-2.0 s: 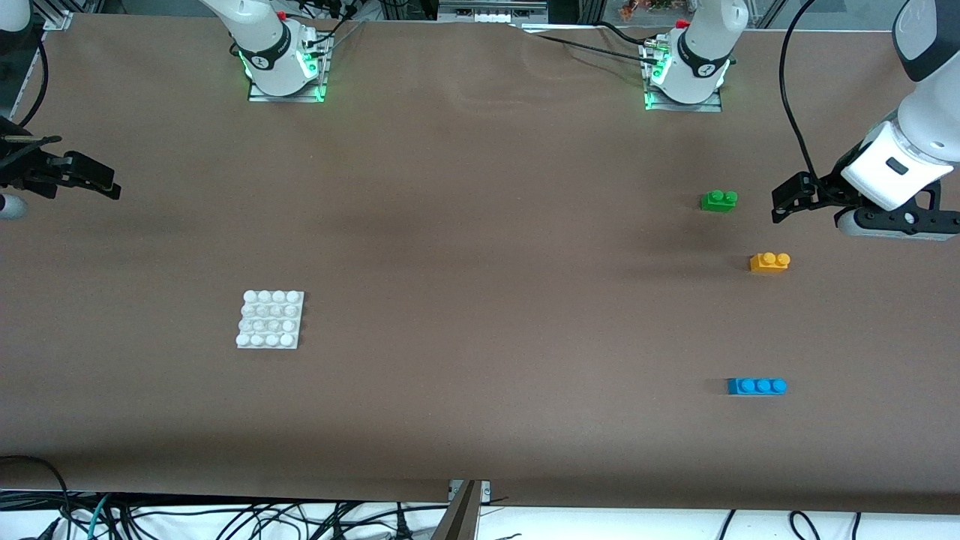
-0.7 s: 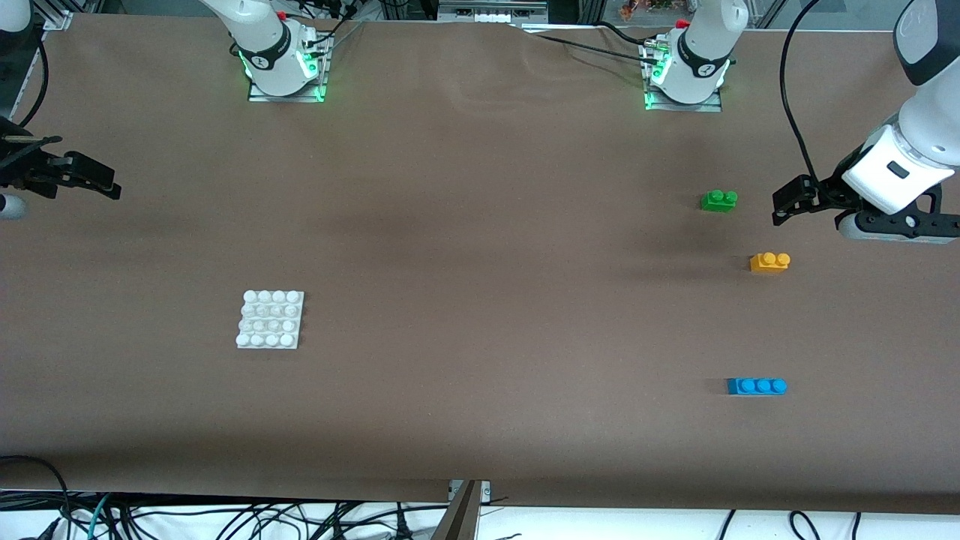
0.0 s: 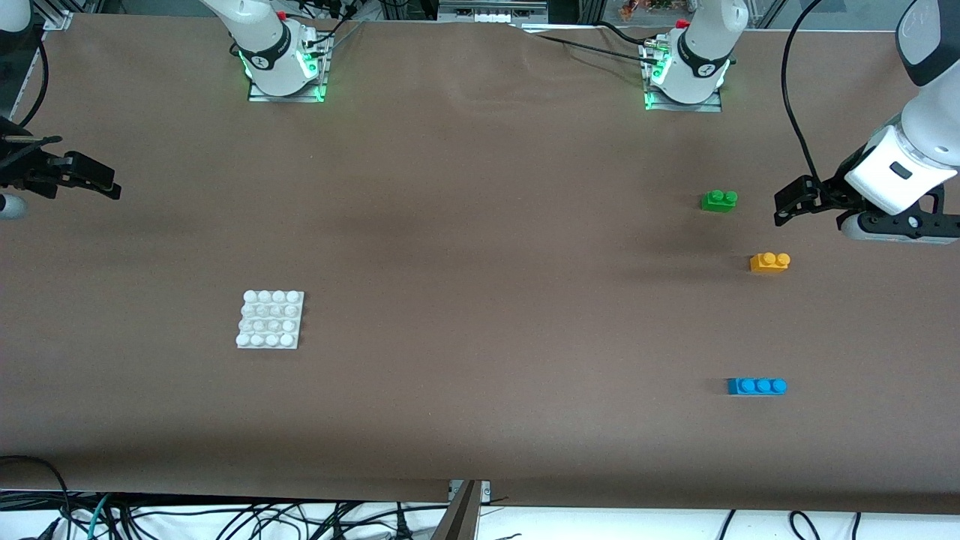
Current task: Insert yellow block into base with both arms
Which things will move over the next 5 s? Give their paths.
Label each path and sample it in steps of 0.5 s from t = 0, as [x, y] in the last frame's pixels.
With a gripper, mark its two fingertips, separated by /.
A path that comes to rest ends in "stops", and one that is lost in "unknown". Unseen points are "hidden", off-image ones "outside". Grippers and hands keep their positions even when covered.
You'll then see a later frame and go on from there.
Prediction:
robot's right gripper: [58, 193]/[116, 194] [58, 193]/[116, 194] [58, 193]/[116, 194] [58, 193]/[116, 194] [58, 193]/[116, 194] [58, 193]/[116, 194] [99, 220]/[153, 220] [164, 289]/[210, 287] [208, 313]/[249, 310] [227, 316]/[265, 316] [229, 316]/[267, 317]

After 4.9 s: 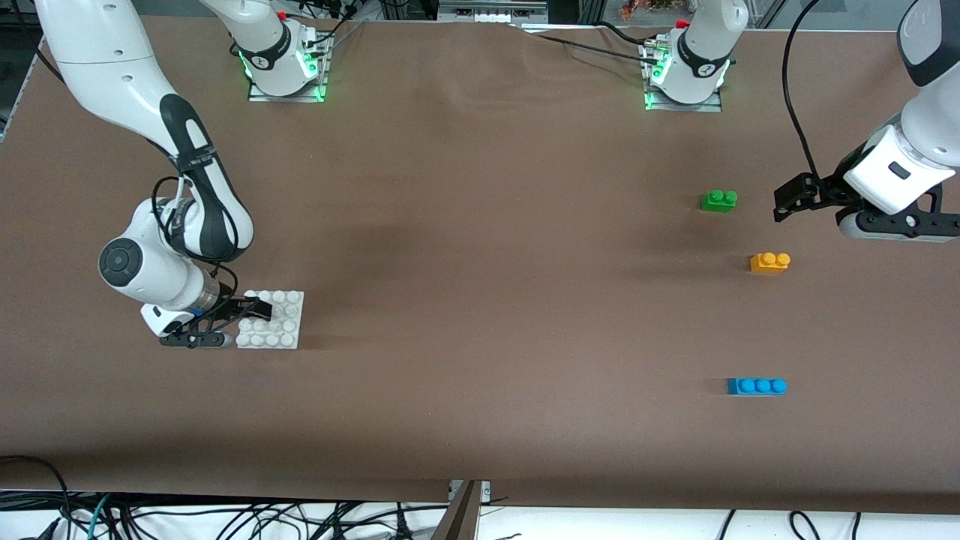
white studded base plate: [270, 320] [270, 320] [270, 320] [270, 320] [270, 320] [270, 320] [274, 319] [288, 317] [303, 319] [316, 320] [332, 318]
robot's right gripper: [228, 316]/[266, 317] [229, 316]/[266, 317] [226, 312]/[262, 314] [227, 312]/[263, 314] [233, 315]/[268, 317] [240, 315]/[268, 318] [246, 314]/[272, 316] [260, 314]/[285, 314] [273, 316]/[298, 317] [285, 317]/[310, 317] [307, 314]/[330, 316]

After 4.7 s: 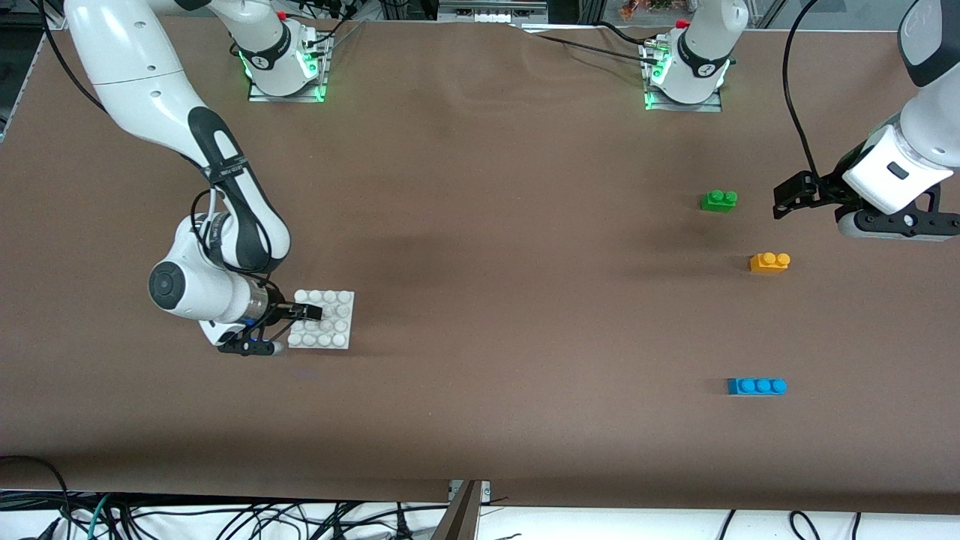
white studded base plate: [321, 320] [339, 318] [356, 317] [368, 317] [384, 311] [401, 310] [420, 309] [437, 303] [453, 295] [471, 290] [490, 286]
robot's right gripper: [291, 315]/[316, 317] [312, 314]/[334, 315] [327, 312]/[350, 313] [339, 312]/[362, 313] [354, 307]/[377, 307] [373, 303]/[397, 303] [391, 303]/[415, 303] [410, 293]/[434, 291] [425, 286]/[448, 281] [444, 283]/[468, 277] [462, 281]/[486, 274]

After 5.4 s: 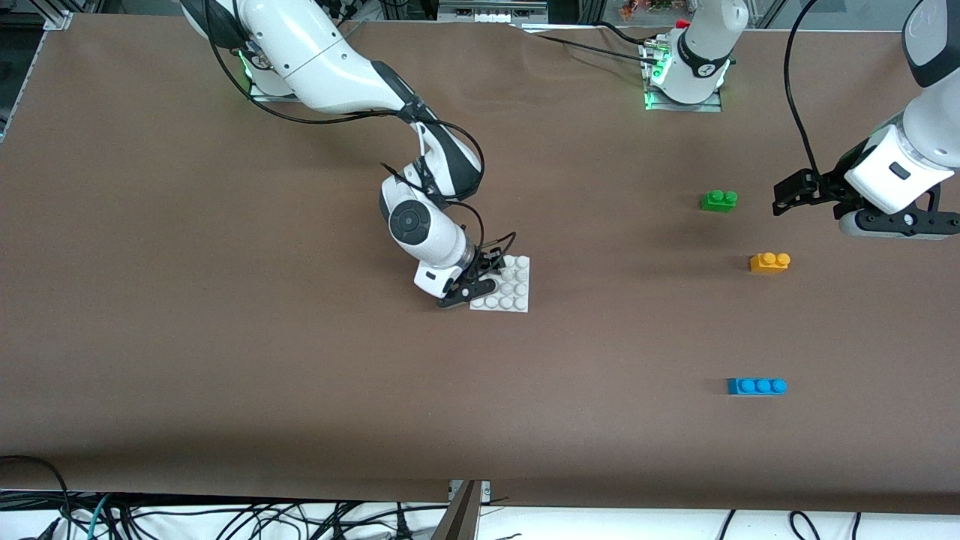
robot's left gripper: [777, 209]/[832, 212] [777, 209]/[832, 212] [777, 209]/[832, 212] [777, 209]/[832, 212] [776, 209]/[832, 212] [776, 209]/[832, 212] [779, 212]/[835, 215] [820, 240]/[872, 245] [787, 254]/[832, 259] [767, 259]/[809, 264] [764, 262]/[804, 267]
robot's right gripper: [473, 280]/[496, 272] [483, 278]/[506, 270] [486, 278]/[511, 269] [486, 277]/[517, 267] [481, 283]/[517, 271] [453, 286]/[490, 273] [353, 300]/[394, 291] [264, 297]/[308, 295] [189, 271]/[240, 270] [113, 212]/[170, 213] [57, 176]/[116, 182]

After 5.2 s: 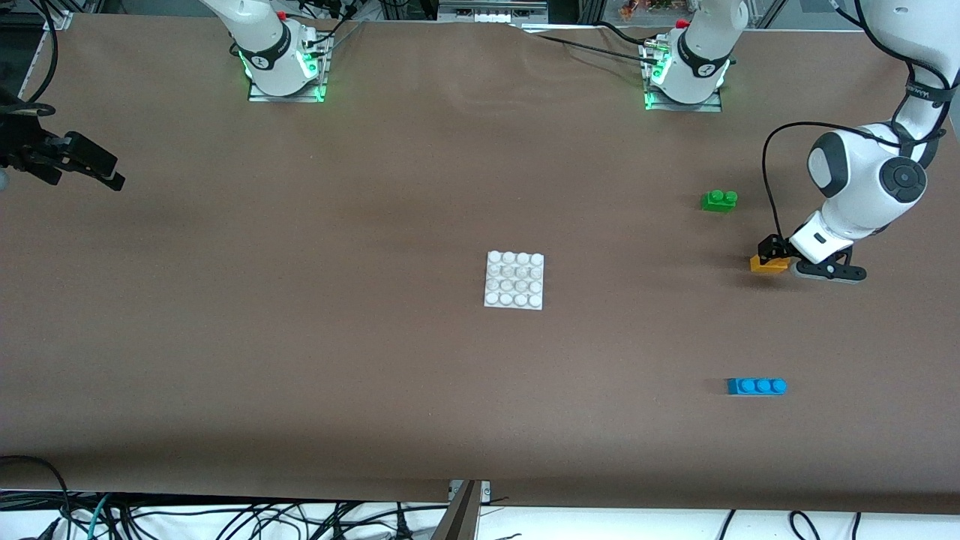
yellow block: [770, 262] [770, 263] [773, 256] [743, 241] [660, 232] [577, 223] [534, 240] [518, 258] [517, 265] stops
robot's left gripper: [763, 261]/[799, 265] [761, 260]/[793, 263] [765, 256]/[791, 259] [753, 229]/[782, 234] [644, 202]/[675, 207] [565, 216]/[593, 220] [512, 232]/[539, 235] [502, 261]/[529, 265] stops

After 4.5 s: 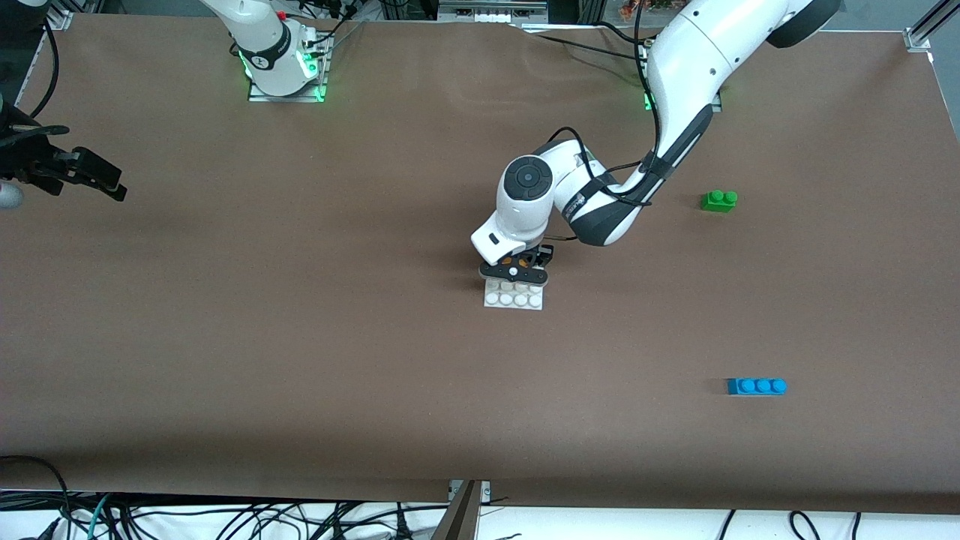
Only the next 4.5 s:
robot's left gripper: [501, 260]/[527, 264] [503, 262]/[529, 266] [502, 262]/[529, 266] [504, 262]/[546, 265] [569, 258]/[618, 255] [676, 244]/[733, 248] [761, 221]/[822, 231] [802, 205]/[861, 213] [767, 204]/[823, 210] [763, 204]/[819, 211]

